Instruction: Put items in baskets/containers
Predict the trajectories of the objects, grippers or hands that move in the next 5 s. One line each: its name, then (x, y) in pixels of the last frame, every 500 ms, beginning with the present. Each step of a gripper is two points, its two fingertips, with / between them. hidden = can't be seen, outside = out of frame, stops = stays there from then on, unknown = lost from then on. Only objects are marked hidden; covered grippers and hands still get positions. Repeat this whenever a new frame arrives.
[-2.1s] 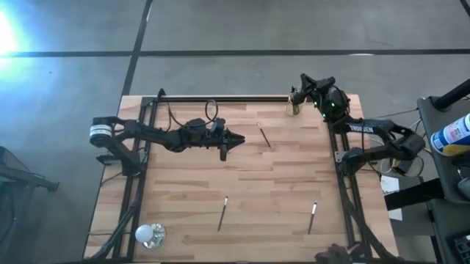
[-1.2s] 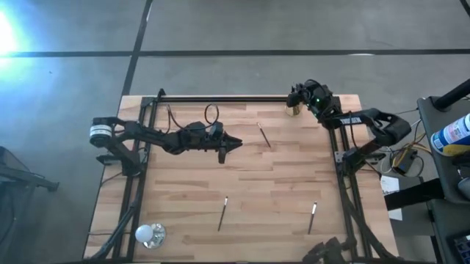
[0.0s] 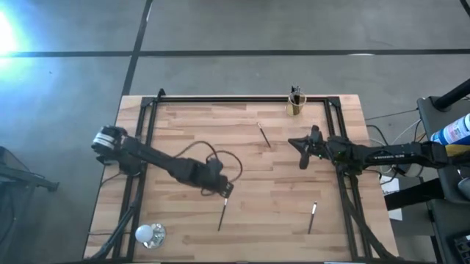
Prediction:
black makeup brush: (222, 213) (222, 213) (219, 213) (216, 209) (236, 184) (247, 162) (253, 155) (258, 153) (258, 152) (273, 128) (283, 113)
robot's left gripper: (220, 182)/(222, 183) (226, 198)/(230, 200) (222, 198)/(226, 199) (218, 195)/(218, 195) (243, 174)/(243, 174) (250, 152)/(250, 152) (253, 145)/(253, 145) (258, 143)/(258, 143) (258, 142)/(258, 142) (251, 139)/(251, 142) (244, 143)/(244, 146)
robot's right gripper: (288, 140)/(288, 140) (287, 143)/(287, 143) (287, 143)/(287, 143) (287, 143)/(287, 143) (287, 144)/(287, 144) (287, 144)/(287, 144) (277, 145)/(277, 142) (260, 149)/(260, 143) (254, 147)/(254, 145) (269, 125)/(269, 125) (300, 78)/(300, 78)

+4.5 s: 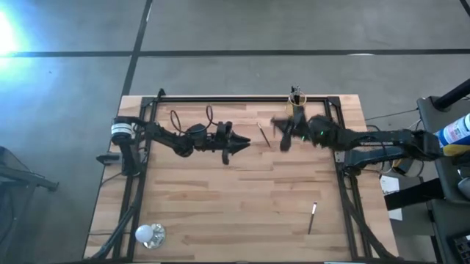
black makeup brush: (274, 126) (284, 112) (294, 100) stops
thin brown makeup brush: (264, 135) (264, 135) (264, 135) (264, 135) (264, 135) (264, 135) (262, 138) (241, 137) (233, 156) (224, 174) (221, 177)
robot's left gripper: (250, 140)/(250, 143) (244, 143)/(244, 146) (242, 143)/(242, 146) (237, 142)/(237, 144) (236, 142)/(237, 143) (236, 142)/(237, 143) (235, 140)/(235, 141) (235, 140)/(236, 141) (237, 143)/(237, 146) (237, 147)/(237, 148) (231, 158)/(231, 159)
robot's right gripper: (271, 121)/(271, 121) (299, 78)/(300, 78) (296, 86)/(297, 85) (284, 108)/(287, 105) (270, 138)/(275, 135) (266, 143)/(270, 140) (267, 143)/(267, 142) (243, 140)/(243, 140) (238, 145)/(238, 145) (238, 149)/(238, 149) (252, 159)/(253, 157)

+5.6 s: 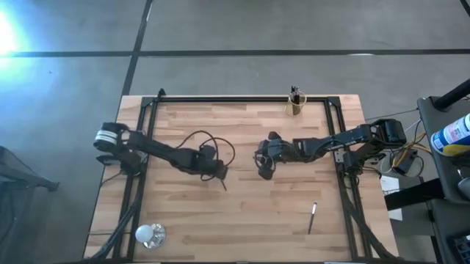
thin brown makeup brush: (221, 177) (221, 177) (213, 175) (212, 175) (215, 175) (215, 175) (215, 170) (225, 161) (240, 150) (242, 182) (257, 197)
robot's left gripper: (213, 165)/(217, 166) (214, 164)/(218, 165) (213, 169)/(213, 169) (216, 160)/(217, 160) (219, 161)/(220, 162) (223, 163)/(227, 166) (222, 164)/(222, 164) (236, 146)/(236, 147) (244, 144)/(244, 144) (242, 150)/(242, 150) (230, 168)/(230, 168)
robot's right gripper: (254, 157)/(255, 154) (255, 158)/(256, 155) (255, 158)/(255, 155) (255, 157)/(255, 155) (254, 157)/(255, 155) (254, 157)/(255, 155) (255, 158)/(256, 155) (250, 165)/(250, 162) (245, 154)/(245, 148) (248, 156)/(248, 152) (263, 181)/(261, 176)

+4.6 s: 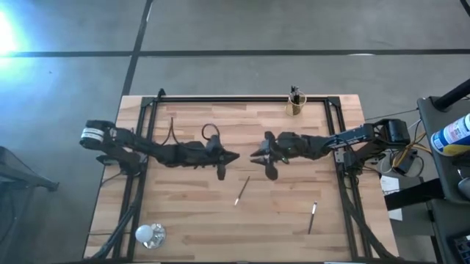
thin brown makeup brush: (242, 191) (261, 198) (268, 204) (271, 207) (276, 210) (277, 210) (276, 211) (268, 204) (257, 184) (247, 162) (238, 156)
robot's left gripper: (240, 155)/(240, 155) (229, 169)/(229, 169) (228, 171)/(228, 171) (228, 170)/(228, 170) (227, 169)/(227, 169) (225, 170)/(225, 170) (225, 170)/(225, 170) (225, 166)/(226, 169) (227, 160)/(228, 164) (232, 155)/(232, 160) (236, 154)/(236, 159)
robot's right gripper: (250, 160)/(251, 156) (266, 184)/(263, 179) (270, 189)/(267, 186) (269, 187)/(267, 183) (283, 202)/(280, 197) (282, 202)/(280, 197) (287, 207)/(285, 202) (284, 202)/(284, 202) (261, 189)/(261, 189) (246, 162)/(246, 162) (234, 161)/(234, 161)

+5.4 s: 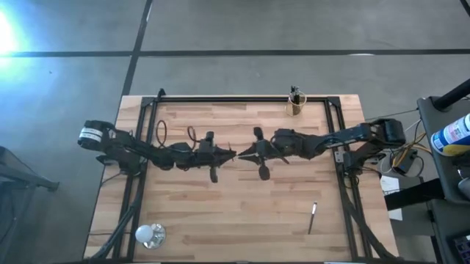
thin brown makeup brush: (231, 152) (236, 148) (240, 144) (247, 137) (269, 120) (291, 102) (296, 101) stops
robot's left gripper: (236, 153)/(236, 154) (238, 156)/(238, 156) (238, 155)/(238, 155) (235, 153)/(236, 156) (227, 151)/(227, 151) stops
robot's right gripper: (239, 157)/(238, 156) (238, 150)/(238, 143) (232, 146)/(232, 146) (248, 125)/(248, 124) (293, 80)/(293, 80) (296, 85)/(296, 85) (297, 91)/(300, 90) (296, 117)/(296, 117) (302, 172)/(302, 172) (316, 202)/(317, 202) (313, 204)/(320, 203)

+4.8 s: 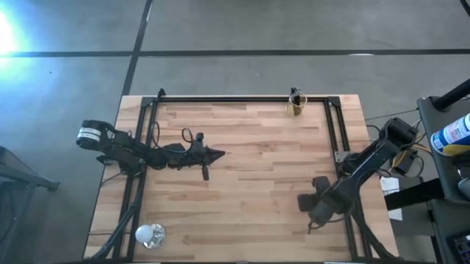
black and silver makeup brush: (312, 218) (313, 218) (316, 219) (310, 215) (288, 192) (273, 152) (283, 121) (291, 101) (297, 98) (300, 97) (303, 96)
robot's right gripper: (314, 204)/(319, 203) (313, 206)/(318, 205) (312, 204)/(313, 204) (307, 204)/(307, 204) (278, 187)/(278, 186) (266, 137)/(266, 137) (284, 103)/(284, 103) (293, 92)/(293, 92) (299, 87)/(299, 87) (307, 86)/(307, 86) (312, 79)/(313, 79)

